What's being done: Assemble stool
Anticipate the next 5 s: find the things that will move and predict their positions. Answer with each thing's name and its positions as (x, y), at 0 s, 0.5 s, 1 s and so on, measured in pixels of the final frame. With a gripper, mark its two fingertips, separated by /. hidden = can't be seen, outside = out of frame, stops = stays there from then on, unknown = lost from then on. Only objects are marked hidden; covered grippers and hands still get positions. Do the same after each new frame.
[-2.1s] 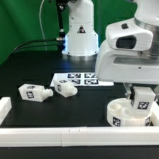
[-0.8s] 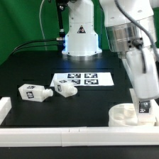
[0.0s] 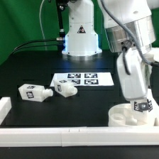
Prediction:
white stool leg: (142, 106) (142, 106) (142, 106) (142, 106) (142, 106) (142, 106) (145, 105) (147, 105) (149, 104) (150, 104) (151, 105)
gripper: (147, 97)/(144, 107) (142, 85)/(154, 96) (132, 86)/(158, 91) (128, 90)/outside (126, 96)/(152, 89) (134, 103)/(155, 94) (138, 102)/(153, 97) (141, 99)/(157, 99) (143, 98)/(158, 101) (150, 96)/(155, 102) (151, 94)/(158, 102)

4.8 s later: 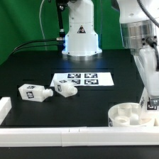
round white stool seat: (131, 118) (131, 118) (131, 118) (131, 118) (131, 118) (131, 118) (131, 118) (131, 117) (131, 115) (130, 112) (131, 114)
white stool leg: (151, 105) (151, 106) (151, 106) (151, 106) (151, 106) (151, 106) (150, 107) (148, 107) (145, 107) (140, 109) (132, 108)
gripper: (151, 96)/(154, 103) (148, 86)/outside (141, 87)/outside (139, 90)/outside (152, 94)/outside (157, 104)/(150, 91) (153, 104)/(149, 97) (146, 105)/(151, 99) (141, 105)/(150, 100) (130, 104)/(146, 103) (123, 103)/(139, 106)

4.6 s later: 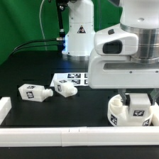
round white stool seat: (130, 112) (131, 114) (132, 116) (131, 119) stops
white stool leg: (139, 109) (131, 108) (123, 107) (119, 109) stops
gripper: (130, 104)/(146, 104) (121, 102)/(137, 106) (117, 100)/(128, 107) (114, 97)/(123, 107) (106, 82)/(124, 95) (105, 83)/(124, 96) (88, 74)/(114, 81) (83, 78)/(113, 82) (71, 74)/(99, 73) (63, 76)/(87, 71) (58, 76)/(81, 71)

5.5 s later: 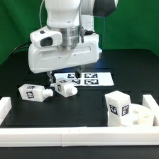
white stool leg: (65, 87) (68, 87) (86, 82) (86, 82) (89, 81) (89, 82) (87, 82) (86, 84) stops
gripper: (55, 83)/(75, 79) (58, 86)/(76, 83) (75, 83)/(84, 81) (75, 82)/(81, 78) (85, 82)/(85, 78) (92, 83)/(85, 79) (91, 82)/(82, 80) (92, 84)/(81, 82) (99, 82)/(80, 77) (100, 82)/(88, 75) (91, 81)/(94, 75)

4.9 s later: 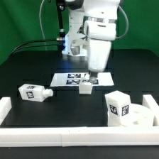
white stool leg: (86, 84) (86, 84) (86, 84) (86, 84) (86, 84) (86, 84) (86, 84) (85, 84) (84, 84) (95, 65) (99, 68)
gripper: (93, 82)/(92, 75) (88, 81)/(97, 76) (81, 80)/(103, 78) (78, 79)/(100, 80) (81, 77)/(104, 78) (73, 81)/(95, 82) (77, 78)/(98, 82) (75, 82)/(95, 86) (79, 83)/(91, 85) (89, 67)/(101, 68) (91, 69)/(104, 69)

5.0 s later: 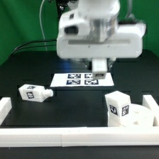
white stool leg: (119, 109) (119, 109) (119, 109) (119, 109) (119, 109) (119, 109) (119, 108) (121, 107) (122, 108) stops
white stool leg: (99, 68) (103, 67) (117, 62) (144, 70) (153, 75) (147, 85) (146, 93) (147, 96) (147, 99) (145, 99) (145, 99)
gripper: (91, 69)/(104, 69) (95, 68)/(109, 67) (113, 60)/(128, 59) (133, 69)/(148, 67) (145, 74)/outside (138, 86)/(153, 84) (136, 92)/(151, 91) (138, 96)/(154, 95) (138, 99)/(153, 98) (132, 100)/(158, 98) (134, 94)/outside

